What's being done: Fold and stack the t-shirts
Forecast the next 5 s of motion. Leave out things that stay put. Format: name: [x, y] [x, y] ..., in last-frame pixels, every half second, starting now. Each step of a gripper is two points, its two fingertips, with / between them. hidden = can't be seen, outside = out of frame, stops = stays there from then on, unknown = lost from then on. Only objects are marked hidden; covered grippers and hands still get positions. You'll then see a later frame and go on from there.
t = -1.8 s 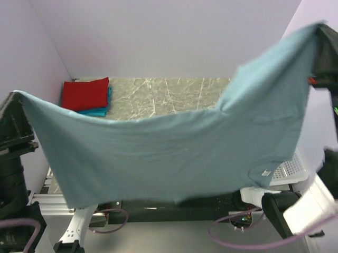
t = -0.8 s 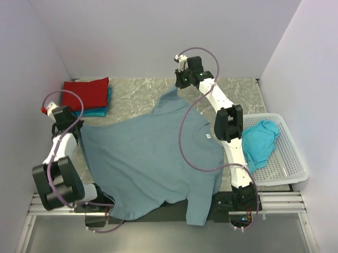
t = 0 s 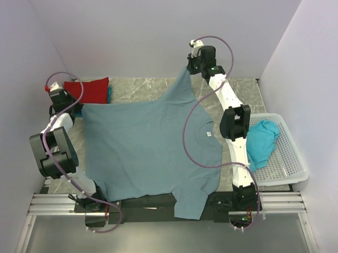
grey-blue t-shirt: [156, 146] [156, 146] [156, 146] [155, 150] [154, 154] [154, 155] [154, 158] stops
robot's left gripper: [80, 104]/[80, 104] [82, 105]/[82, 105] [82, 108]/[82, 108] [82, 110]/[82, 110] [81, 111]/[81, 111] [80, 115]/[80, 115] [79, 118]/[79, 118] [83, 126]/[83, 126] [84, 131]/[85, 131] [81, 139]/[86, 133] [84, 129]/[90, 123]
robot's right gripper: [187, 68]/[187, 68] [187, 63]/[187, 63] [192, 78]/[192, 78] [195, 92]/[195, 92] [198, 98]/[198, 98] [199, 102]/[199, 102] [200, 108]/[200, 108] [200, 112]/[200, 112] [200, 115]/[200, 115] [201, 117]/[201, 117] [200, 125]/[200, 125]

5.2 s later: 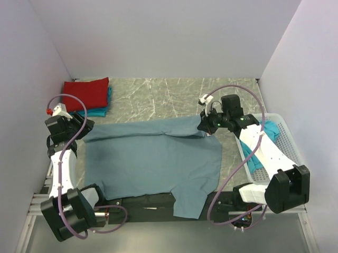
robot's left gripper: [86, 127]/[93, 122] [98, 126]/[106, 123] [101, 126]/[111, 124] [100, 125]/[111, 123] [100, 125]/[111, 123] [100, 125]/[111, 123] [100, 125]/[111, 123] [100, 125]/[111, 123] [100, 125]/[111, 123] [99, 125]/[110, 123] [93, 127]/[107, 122]
robot's right gripper: [198, 128]/[198, 128] [196, 143]/[196, 143] [193, 147]/[196, 138] [182, 137]/[186, 132] [183, 137]/[186, 133] [184, 135]/[184, 135] [183, 136]/[186, 133] [182, 136]/[183, 135] [175, 141]/[175, 141] [167, 156]/[168, 152] [204, 114]/[209, 112]

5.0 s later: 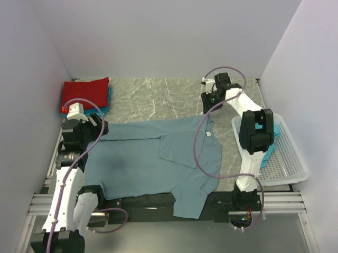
grey-blue t-shirt: [155, 160] [155, 160] [164, 147] [168, 141] [170, 139] stops
robot's left gripper: [93, 127]/[107, 122] [93, 128]/[106, 123] [94, 132]/[102, 125] [105, 123]/[108, 121] [113, 132]/[114, 131] [112, 132]/[114, 131] [120, 117]/[130, 116] [128, 161]/[138, 160] [126, 168]/[133, 162] [125, 173]/[134, 166] [124, 177]/[132, 170]
robot's right gripper: [204, 113]/[208, 112] [206, 118]/[208, 118] [206, 100]/[206, 100] [207, 87]/[210, 86] [206, 89]/[211, 88] [202, 102]/[206, 99] [199, 156]/[197, 147] [199, 159]/[197, 149] stops

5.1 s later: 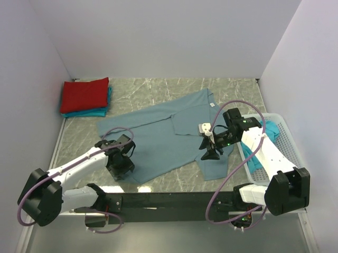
robot's left gripper: [122, 178]/[131, 172] [121, 181]/[128, 176] [120, 181]/[124, 178] [123, 177]/[123, 177] [125, 173]/[125, 173] [127, 172]/[127, 172] stops
robot's right gripper: [201, 159]/[199, 149] [201, 158]/[200, 149] [202, 159]/[200, 150] [202, 160]/[200, 150] [223, 174]/[219, 164] [229, 178]/[225, 171] [222, 172]/[222, 172] [196, 149]/[194, 144] [195, 146]/[194, 140] [196, 157]/[195, 151] [196, 156]/[195, 153]

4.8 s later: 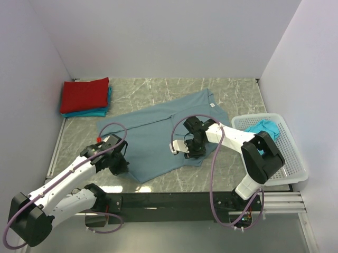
grey-blue t-shirt: [166, 136] [166, 136] [166, 135] [166, 133] [167, 131] [167, 130] [166, 130] [165, 129] stops
robot's left gripper: [128, 170]/[128, 170] [127, 170]/[127, 170] [124, 167]/[124, 167] [120, 159]/[120, 159] [112, 157]/[112, 157] [109, 155]/[109, 155] [112, 155]/[112, 155] [111, 157]/[111, 157] [108, 155]/[108, 155] [107, 153]/[107, 153] [107, 150]/[107, 150]
robot's right gripper: [196, 158]/[195, 152] [196, 152]/[196, 152] [209, 135]/[209, 135] [218, 126]/[218, 126] [222, 120]/[222, 120] [221, 111]/[221, 111] [221, 103]/[221, 103] [217, 94]/[217, 94] [214, 88]/[214, 88] [212, 86]/[212, 86] [210, 83]/[210, 83]

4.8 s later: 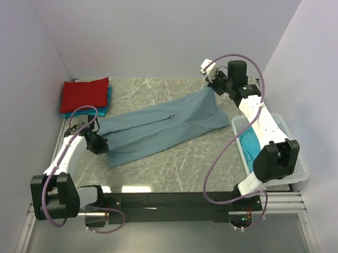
robot's left gripper: [107, 150]/[107, 150] [106, 150]/[106, 150] [106, 150]/[106, 150] [103, 154]/[108, 149] [99, 141]/[110, 131] [102, 132]/[116, 126] stops
robot's right gripper: [211, 84]/[211, 84] [207, 83]/[207, 83] [204, 81]/[204, 81] [195, 86]/[198, 81] [189, 95]/[194, 88] [167, 109]/[173, 105] [172, 110]/[178, 106] [174, 109]/[177, 107] [173, 109]/[173, 109] [167, 108]/[167, 108] [168, 107]/[170, 105]

